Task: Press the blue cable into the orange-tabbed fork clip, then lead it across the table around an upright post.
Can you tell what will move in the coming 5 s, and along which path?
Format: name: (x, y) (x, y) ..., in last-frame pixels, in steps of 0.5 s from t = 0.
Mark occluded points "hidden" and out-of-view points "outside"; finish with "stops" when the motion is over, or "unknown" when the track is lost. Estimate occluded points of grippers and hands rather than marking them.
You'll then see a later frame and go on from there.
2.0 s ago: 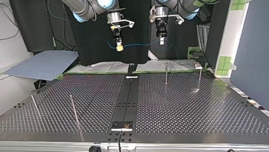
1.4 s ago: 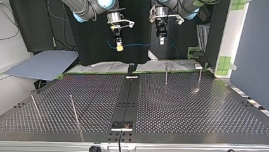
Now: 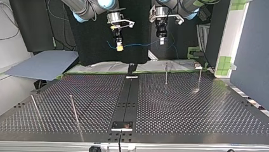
blue cable: (152, 43) (152, 43) (152, 43) (152, 43) (152, 41) (152, 40) (152, 38) (150, 41) (151, 46) (154, 50) (158, 56)
robot's left gripper: (162, 44) (162, 44) (162, 44) (162, 44) (162, 44) (162, 43) (163, 40) (163, 41) (167, 48) (170, 49) (175, 54)
robot's right gripper: (120, 48) (120, 48) (120, 48) (120, 48) (120, 46) (120, 45) (120, 45) (115, 50) (115, 56) (121, 62) (126, 62)

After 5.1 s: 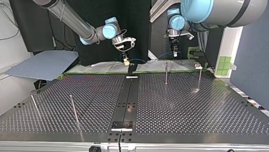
blue cable: (159, 57) (159, 59) (160, 61) (160, 63) (159, 63) (157, 64) (156, 65) (156, 67) stops
robot's left gripper: (176, 56) (177, 62) (179, 63) (181, 65) (177, 67) (178, 71) (179, 71) (178, 75) (179, 76) (181, 73) (177, 67)
robot's right gripper: (127, 62) (130, 61) (129, 63) (129, 65) (128, 66) (126, 69) (122, 72) (120, 76) stops

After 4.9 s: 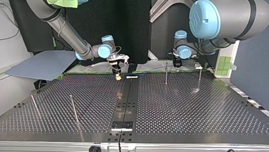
robot's left gripper: (177, 70) (175, 63) (173, 61) (167, 58) (168, 60) (168, 60) (164, 59) (158, 59) (154, 63) (155, 69) (158, 72)

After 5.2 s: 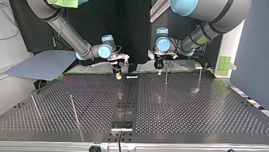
blue cable: (153, 72) (153, 73) (153, 73) (151, 74) (149, 75) (146, 77) (143, 83) (139, 90) (134, 97) (128, 103) (121, 110)
robot's left gripper: (158, 72) (159, 73) (160, 73) (159, 72) (154, 73) (144, 79) (144, 85) (142, 93) (140, 102) (136, 106) (130, 114)
robot's right gripper: (119, 76) (120, 76) (120, 76) (120, 76) (119, 78) (116, 85) (113, 92) (109, 99) (103, 106) (96, 111) (86, 113)

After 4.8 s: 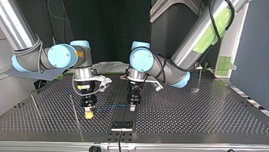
blue cable: (124, 106) (116, 116) (109, 118) (101, 115) (93, 111) (91, 107) (92, 107) (93, 106) (95, 106) (96, 106) (98, 106)
robot's left gripper: (133, 110) (126, 119) (121, 120) (111, 120) (98, 116) (96, 108) (98, 107) (102, 108) (106, 107) (112, 108) (112, 108)
robot's right gripper: (91, 113) (77, 117) (62, 118) (51, 117) (42, 115) (38, 111) (51, 103) (60, 96) (65, 92) (71, 86) (72, 80)

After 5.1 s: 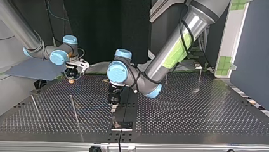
robot's left gripper: (112, 108) (113, 108) (113, 108) (114, 108) (114, 108) (115, 108) (116, 109) (117, 103) (120, 99) (119, 98) (107, 93)
robot's right gripper: (73, 79) (73, 75) (73, 68) (70, 67) (70, 65) (70, 66) (70, 66) stops

